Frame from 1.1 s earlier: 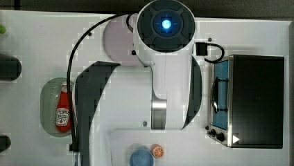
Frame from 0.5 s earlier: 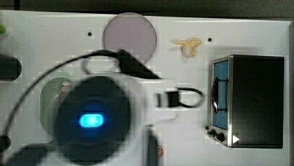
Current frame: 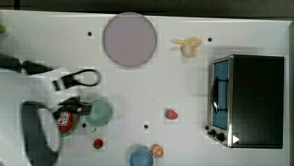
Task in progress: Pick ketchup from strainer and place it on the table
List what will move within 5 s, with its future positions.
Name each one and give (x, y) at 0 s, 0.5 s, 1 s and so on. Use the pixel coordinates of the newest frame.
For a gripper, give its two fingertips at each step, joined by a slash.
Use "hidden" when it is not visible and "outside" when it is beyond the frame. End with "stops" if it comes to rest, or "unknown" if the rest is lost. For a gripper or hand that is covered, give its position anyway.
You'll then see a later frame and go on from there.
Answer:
red ketchup bottle: (65, 108) (65, 108) (65, 108) (65, 108) (64, 108) (61, 107) (58, 106) (35, 101) (46, 72) (90, 53) hidden
gripper: (83, 107)/(55, 99) (51, 120)/(25, 120) (54, 114)/(30, 113) (70, 119)/(49, 117) (72, 117)/(53, 114) (69, 113)/(55, 111) (64, 115)/(50, 113) (37, 112)/(19, 108) (48, 85)/(29, 78) (123, 60)/(107, 51) (173, 71)/(159, 62)

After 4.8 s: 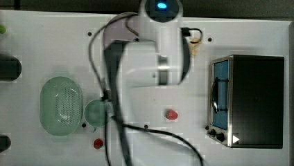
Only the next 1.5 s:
gripper: (160, 65)/(145, 57) (175, 79)/(161, 71) (163, 89)/(150, 83) (162, 91)/(148, 84)

